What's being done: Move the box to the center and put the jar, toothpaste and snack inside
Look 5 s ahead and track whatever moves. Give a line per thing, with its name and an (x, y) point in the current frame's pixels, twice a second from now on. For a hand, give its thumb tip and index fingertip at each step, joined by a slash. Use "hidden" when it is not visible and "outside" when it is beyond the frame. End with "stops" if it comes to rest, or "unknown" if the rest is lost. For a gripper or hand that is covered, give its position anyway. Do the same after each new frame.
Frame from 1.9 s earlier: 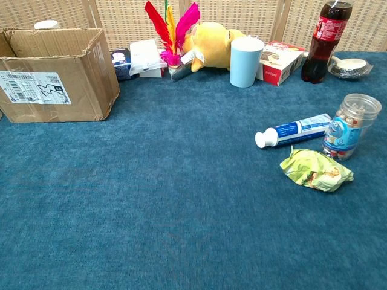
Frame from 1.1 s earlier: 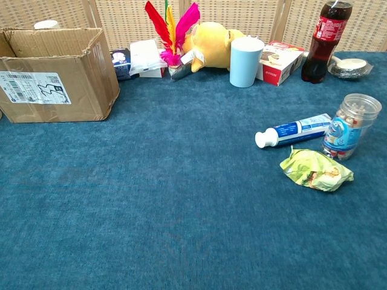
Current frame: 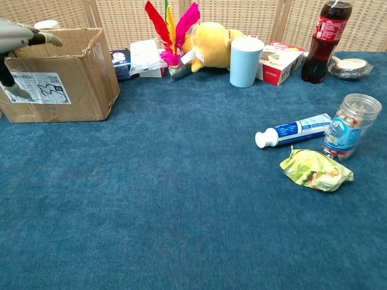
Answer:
brown cardboard box: (56, 74) (56, 75) (67, 71) (84, 57) (145, 52) (185, 59) (195, 71) (200, 76) stops
left robot hand: (30, 97)/(62, 45) (35, 98)/(46, 68) (42, 91)/(53, 65) (67, 77)/(75, 51) (128, 76)/(135, 47) (171, 82)/(181, 53) (187, 91)/(199, 63) (187, 83)/(209, 41) (143, 31)/(161, 12) outside outside

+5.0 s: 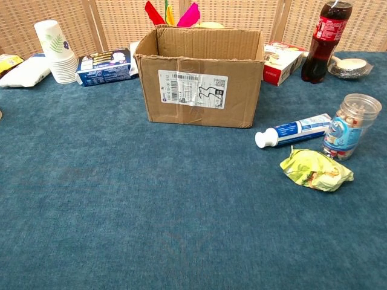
clear jar with blue label: (351, 127) (351, 127) (351, 127) (354, 134) (359, 109) (328, 7) (235, 2) hidden hidden hidden hidden
right robot hand: outside outside (366, 142)/(351, 88) (354, 141)/(353, 108) (363, 117)/(360, 83) outside outside (239, 3)/(227, 0) outside outside outside

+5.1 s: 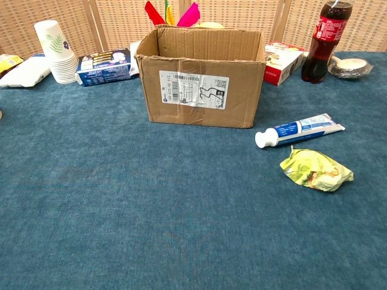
blue and white toothpaste tube: (299, 130) (299, 130) (299, 130) (299, 130) (303, 132) (322, 132) (340, 96) (328, 34) (264, 7) (209, 31) (195, 64)
yellow-green snack bag: (316, 170) (316, 170) (316, 170) (303, 169) (289, 165) stops
right robot hand: outside (370, 138)/(342, 100) (333, 146)/(307, 106) (300, 151)/(276, 113) (283, 150)/(265, 123) (293, 141)/(289, 119) (325, 112)/(322, 83) outside outside outside (214, 5)/(200, 0)

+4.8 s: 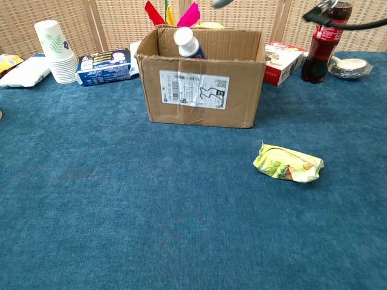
blue and white toothpaste tube: (199, 60) (190, 70) (186, 74) stops
yellow-green snack bag: (288, 163) (288, 163) (288, 163) (288, 163) (288, 163) (288, 163) (300, 152) hidden hidden (232, 25) (225, 51)
right robot hand: (214, 5)/(200, 0) outside (386, 106)/(360, 37) (379, 159)/(331, 88) (338, 201)/(284, 134) (309, 191)/(269, 144) (306, 168)/(288, 135) outside outside (224, 19)/(224, 2) (236, 29)/(237, 3)

